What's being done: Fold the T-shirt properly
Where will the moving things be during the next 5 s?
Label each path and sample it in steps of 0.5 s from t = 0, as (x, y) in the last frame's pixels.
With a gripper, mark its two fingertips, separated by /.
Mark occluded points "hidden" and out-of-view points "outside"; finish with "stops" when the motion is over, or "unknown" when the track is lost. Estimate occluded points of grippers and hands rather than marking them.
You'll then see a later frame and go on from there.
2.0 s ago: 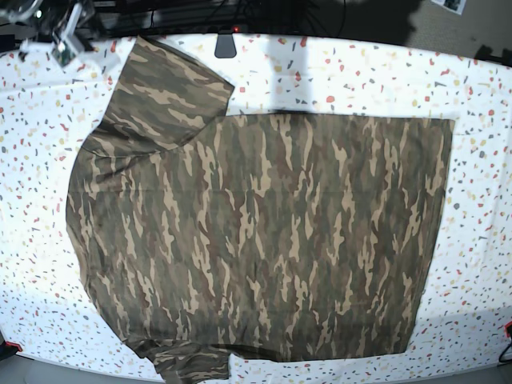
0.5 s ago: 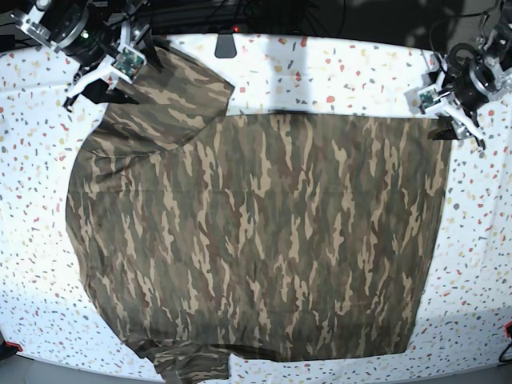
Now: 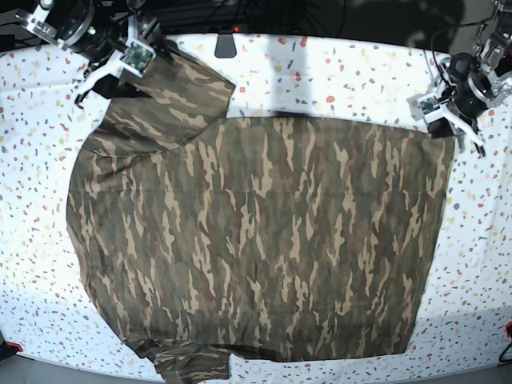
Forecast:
robot's right gripper: (179, 53)/(163, 84) (186, 43)/(173, 72) (177, 31)/(163, 58) (185, 43)/(171, 70) (188, 34)/(174, 60) (179, 39)/(165, 65) (199, 40)/(184, 68) (191, 34)/(176, 62) (177, 37)/(163, 63) (169, 42)/(156, 65) (165, 50)/(160, 59)

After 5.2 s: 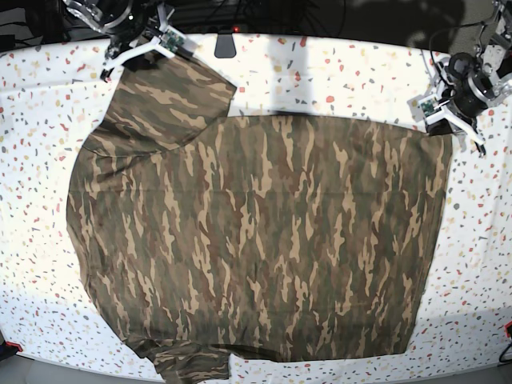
robot's right gripper: (166, 48)/(153, 70) (163, 50)/(149, 75) (162, 53)/(153, 68) (162, 55)/(156, 66) (168, 53)/(154, 75) (177, 45)/(166, 68) (173, 37)/(160, 64) (168, 43)/(156, 67) (164, 59)/(163, 60) (159, 82)/(158, 83) (158, 133)/(157, 134)

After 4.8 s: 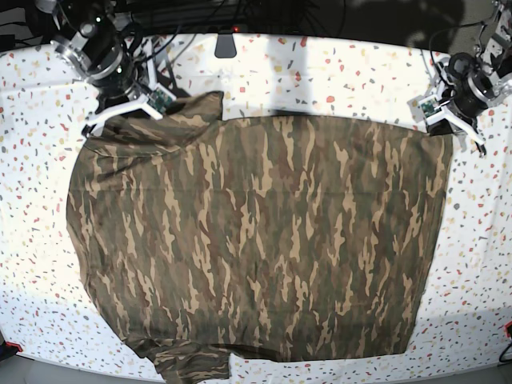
camouflage T-shirt: (249, 234) (250, 240) (249, 247) (248, 260) (248, 263) (249, 268) (250, 272) (251, 276) stops
robot's left gripper: (432, 129)/(431, 128) (436, 149)/(436, 148) (435, 181)/(434, 180) (432, 206)/(431, 205) (415, 225)/(414, 224) (415, 234)/(414, 233) (413, 235)/(412, 234) (429, 256)/(429, 256) (427, 255)/(426, 255) (427, 255)/(426, 255) (432, 263)/(421, 256)
robot's right gripper: (155, 115)/(155, 116) (160, 159)/(159, 160) (152, 182)/(151, 183) (158, 225)/(158, 226) (152, 262)/(151, 263) (181, 277)/(181, 278) (185, 310)/(184, 311) (169, 316)/(168, 317) (168, 316)/(167, 317) (161, 324)/(142, 343) (159, 327)/(139, 345)

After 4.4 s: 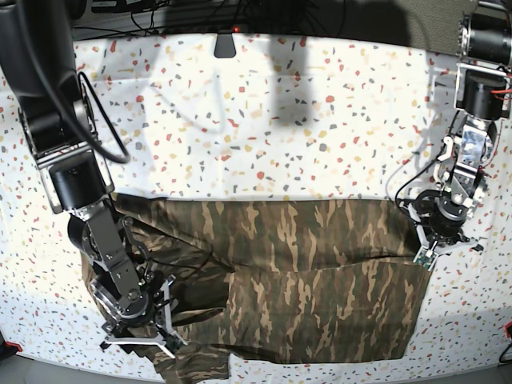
robot's left gripper: (427, 255)/(426, 255) (427, 256)/(426, 255) (437, 286)/(419, 275) (416, 241)/(405, 226) (434, 211)/(422, 192) (431, 210)/(419, 190) (430, 209)/(418, 190) (405, 191)/(398, 170) (418, 201)/(412, 181) (420, 202)/(413, 182) (440, 213)/(434, 193)
robot's right gripper: (166, 319)/(148, 339) (159, 327)/(139, 345) (159, 291)/(141, 311) (156, 248)/(143, 267) (140, 173)/(133, 198) (156, 190)/(142, 211) (122, 128)/(114, 152) (141, 172)/(128, 192) (91, 156)/(77, 174) (127, 157)/(117, 179) (126, 169)/(116, 191)

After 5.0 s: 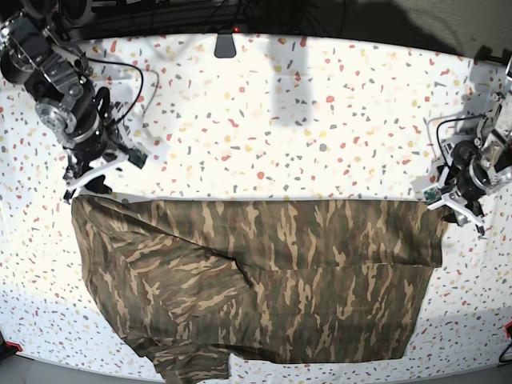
camouflage T-shirt: (251, 278) (251, 278) (252, 278) (252, 279) (255, 281) (259, 269) (257, 228) (260, 198) (255, 170) (251, 156) (250, 153)
robot's left gripper: (440, 213)/(434, 193) (421, 211)/(420, 199) (426, 203)/(426, 202) (426, 203)/(426, 202) (429, 202)/(429, 201) (439, 189)/(439, 188) (454, 144)/(454, 143) (449, 116)/(449, 115) (438, 81)/(438, 80) (440, 69)/(440, 68) (446, 71)/(446, 70)
robot's right gripper: (126, 169)/(116, 191) (127, 179)/(117, 201) (140, 191)/(130, 212) (139, 202)/(131, 222) (134, 210)/(133, 210) (129, 188)/(128, 189) (107, 124)/(107, 125) (111, 81)/(110, 82) (110, 37)/(110, 38) (98, 35)/(98, 35) (103, 36)/(102, 37)

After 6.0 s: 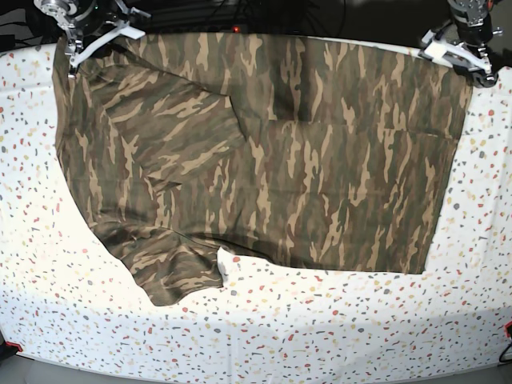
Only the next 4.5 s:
robot's left gripper: (487, 87)/(484, 74) (484, 138)/(479, 127) (477, 205)/(468, 192) (428, 208)/(416, 197) (452, 271)/(435, 264) (499, 293)/(479, 290) (507, 347)/(485, 347) (510, 360)/(493, 359) outside/(507, 378) (465, 327)/(465, 326)
robot's right gripper: (117, 35)/(112, 53) (133, 91)/(125, 108) (117, 184)/(98, 196) (110, 208)/(92, 219) (118, 240)/(97, 249) (114, 300)/(90, 306) (155, 378)/(126, 380) outside (163, 379)/(142, 382) (161, 331)/(144, 339)

